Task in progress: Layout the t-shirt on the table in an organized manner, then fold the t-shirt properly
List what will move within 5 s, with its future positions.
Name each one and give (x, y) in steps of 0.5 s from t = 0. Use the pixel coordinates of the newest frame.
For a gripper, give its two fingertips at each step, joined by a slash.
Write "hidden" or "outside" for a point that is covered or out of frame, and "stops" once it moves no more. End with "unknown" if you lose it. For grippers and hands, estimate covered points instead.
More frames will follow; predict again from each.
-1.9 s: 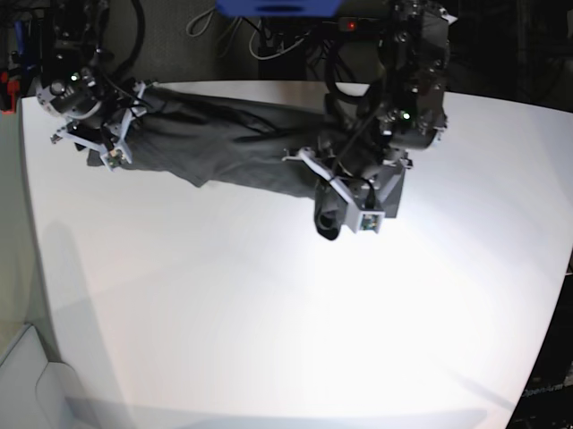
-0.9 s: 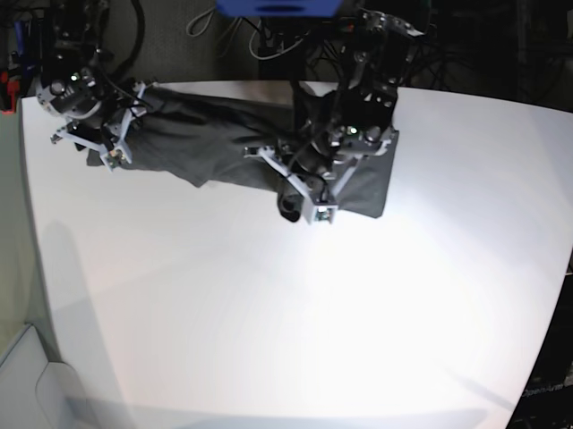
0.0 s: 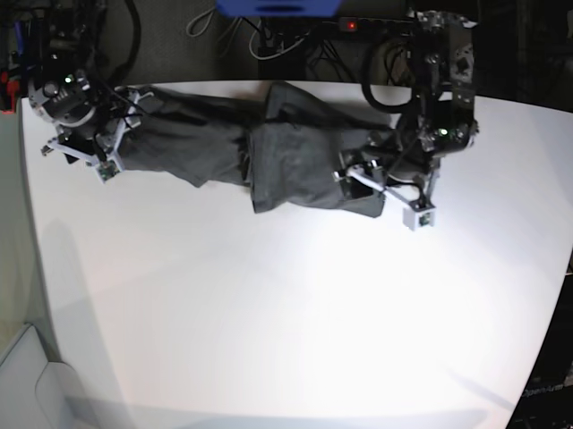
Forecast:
dark grey t-shirt: (252, 150) (252, 150) (252, 150) (256, 150) (259, 150) (266, 149) (291, 150) (305, 151) (308, 152) (316, 152) (325, 152)
robot's left gripper: (380, 185)/(344, 192) (397, 179)/(363, 188) (398, 172)/(365, 181) (401, 159)/(368, 168) (401, 152)/(368, 161) (400, 147)/(367, 155) (401, 148)/(368, 156) (400, 148)/(367, 157) (402, 162)/(368, 171) (441, 146)/(441, 147) (412, 156)/(412, 156)
robot's right gripper: (133, 136)/(107, 150) (98, 142)/(70, 151) (123, 135)/(96, 142) (130, 130)/(104, 136) (126, 135)/(122, 136) (126, 151)/(122, 153) (217, 170)/(213, 172) (276, 172)/(273, 175) (271, 173)/(268, 176) (282, 180)/(279, 184) (323, 168)/(320, 172)

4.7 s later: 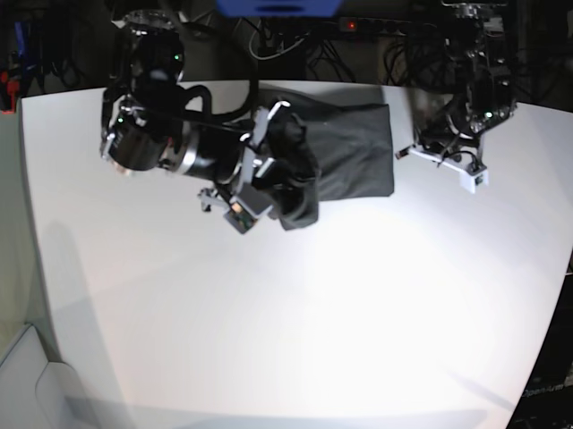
dark grey t-shirt: (321, 153) (327, 152) (333, 150) (334, 150) (338, 149) stops
robot's left gripper: (423, 150)/(423, 150) (413, 155)/(413, 155) (419, 156)/(419, 156) (423, 158)/(423, 158) (424, 158)/(424, 158) (437, 151)/(437, 151) (492, 146)/(491, 146) (433, 134)/(433, 134) (455, 129)/(437, 139) (459, 131)/(424, 157) (425, 132)/(390, 156)
robot's right gripper: (308, 174)/(305, 178) (330, 168)/(327, 172) (382, 155)/(380, 159) (382, 159)/(380, 162) (407, 143)/(401, 154) (425, 144)/(411, 174) (388, 137)/(373, 164) (330, 175)/(324, 184) (320, 172)/(317, 177) (323, 166)/(314, 179) (324, 164)/(312, 180)

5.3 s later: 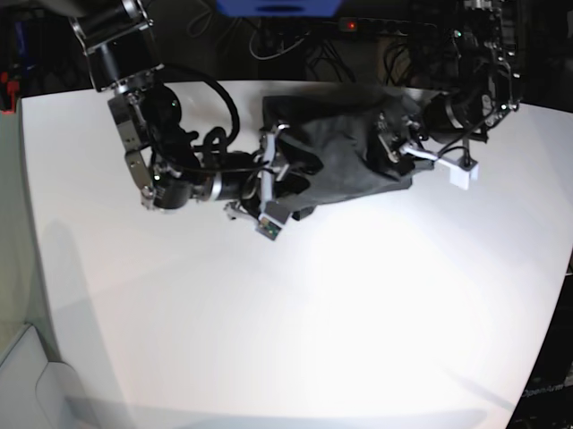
dark grey t-shirt: (339, 150) (328, 156) (314, 164) (294, 168) (273, 172) (261, 177) (261, 181) (273, 191) (273, 191) (273, 191) (283, 190)
robot's left gripper: (409, 141)/(374, 164) (390, 156)/(355, 177) (370, 183)/(363, 185) (327, 226)/(320, 221) (263, 227)/(261, 219) (253, 226)/(252, 218) (260, 268)/(255, 213) (307, 302)/(287, 248) (296, 323)/(272, 268) (418, 262)/(382, 218) (474, 235)/(428, 204)
robot's right gripper: (318, 164)/(307, 180) (318, 166)/(307, 183) (199, 229)/(194, 232) (104, 210)/(99, 211) (89, 195)/(85, 196) (93, 188)/(88, 190) (96, 186)/(91, 188) (106, 185)/(102, 186) (121, 181)/(117, 183) (174, 191)/(170, 193) (222, 178)/(218, 180)

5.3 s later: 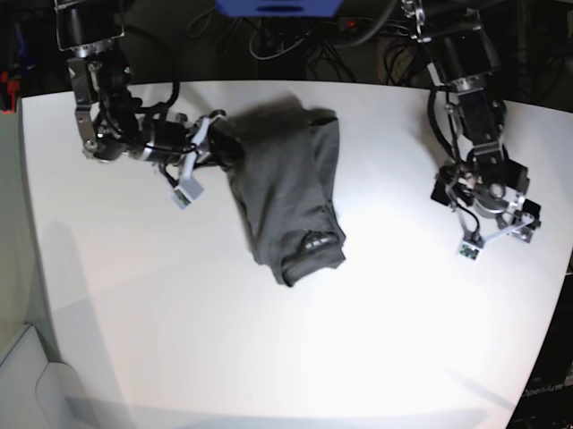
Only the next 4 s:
dark grey t-shirt: (288, 189) (295, 190) (302, 191) stops
robot's left gripper: (504, 225)/(455, 201) (571, 203)/(520, 190) (571, 173)/(521, 159) outside/(559, 83) (554, 10)/(546, 10) outside outside outside unknown
robot's right gripper: (242, 154)/(238, 157) (272, 160)/(268, 164) (168, 146)/(163, 149) (87, 106)/(83, 108) (69, 38)/(65, 38) outside outside outside unknown

